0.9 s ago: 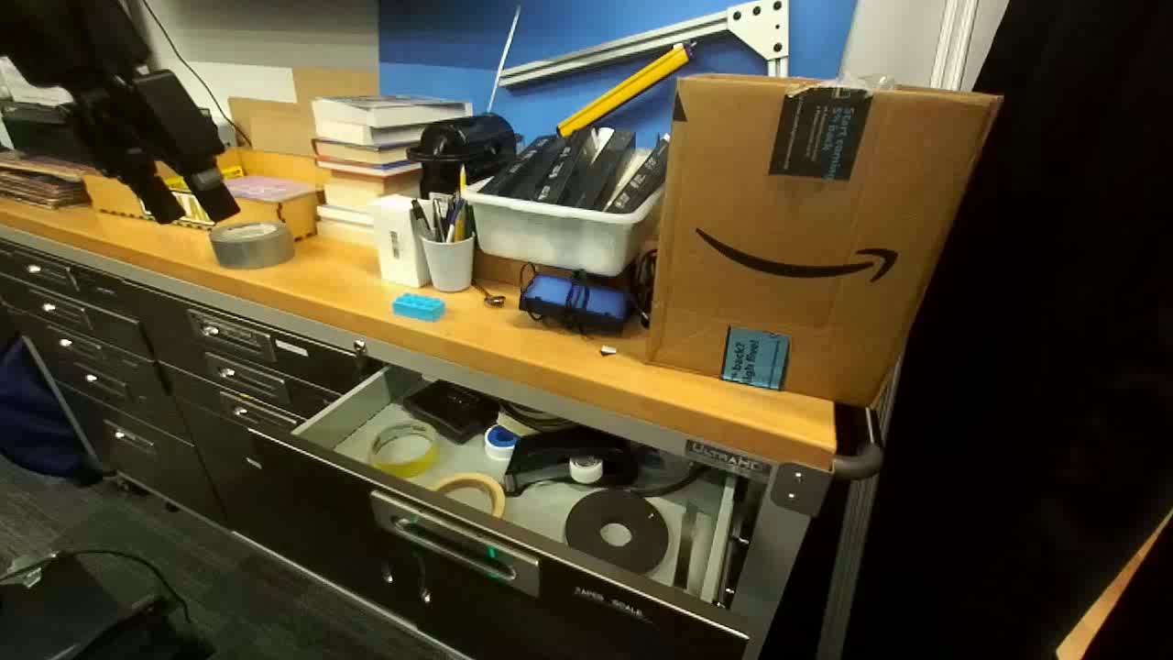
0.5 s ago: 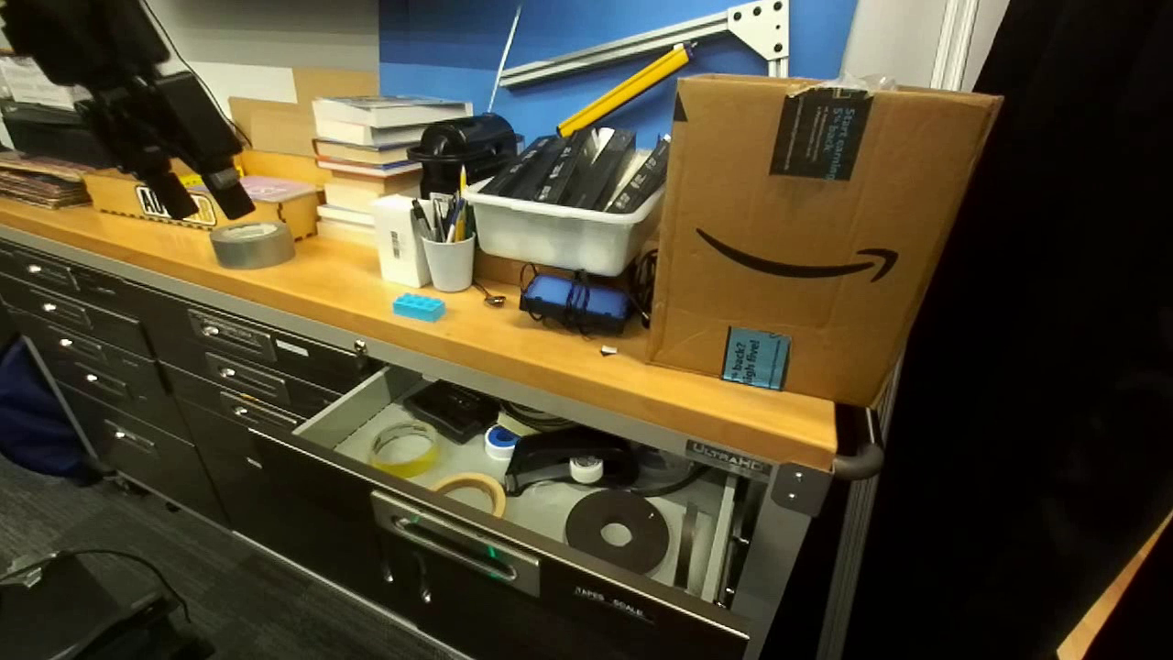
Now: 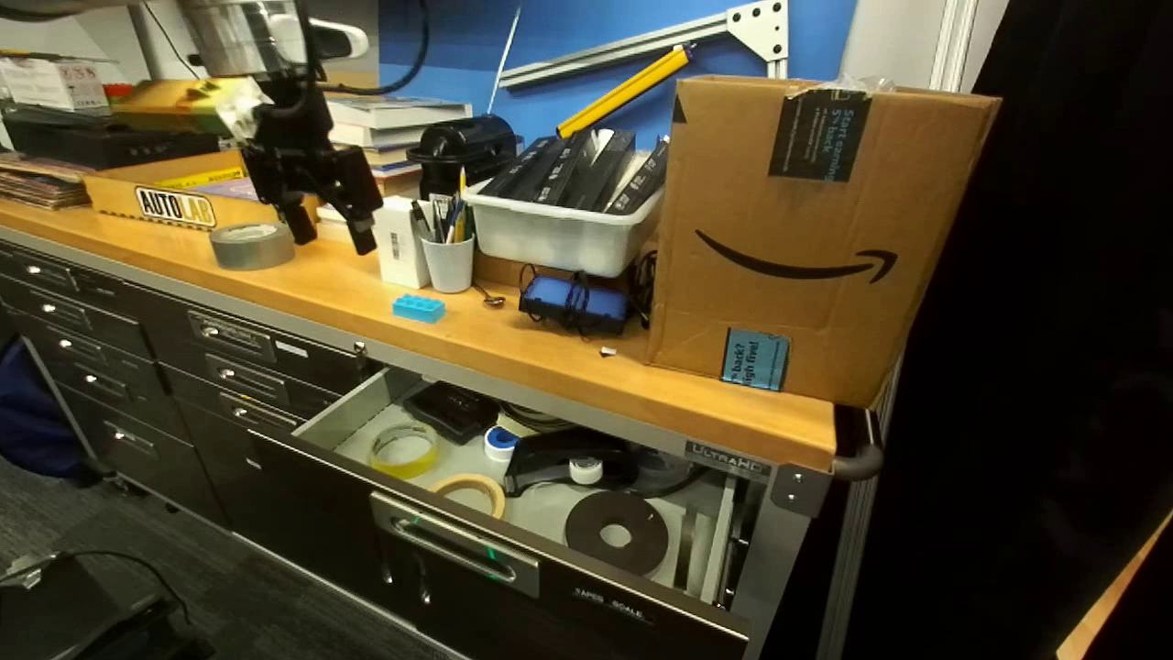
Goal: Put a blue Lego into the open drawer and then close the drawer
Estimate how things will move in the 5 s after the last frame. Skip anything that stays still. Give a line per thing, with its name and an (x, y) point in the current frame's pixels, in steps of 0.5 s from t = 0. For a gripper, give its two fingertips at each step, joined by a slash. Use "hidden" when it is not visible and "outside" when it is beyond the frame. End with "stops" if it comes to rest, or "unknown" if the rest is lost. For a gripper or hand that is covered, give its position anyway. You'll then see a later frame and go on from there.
black drawer with metal handle: (510, 510) (510, 510) (510, 510) (510, 510) (510, 510) (510, 510) (510, 510) (518, 498) (526, 483) (535, 467) (543, 451)
gripper: (368, 249)/(311, 241) (423, 287)/(365, 279) (438, 309)/(381, 300) (446, 320)/(396, 311) (436, 334)/(396, 326) (405, 413)/(358, 391) (377, 475)/(322, 440) (346, 526)/(292, 485) (384, 476)/(345, 447) (441, 406)/(407, 393) (428, 393)/(399, 381)

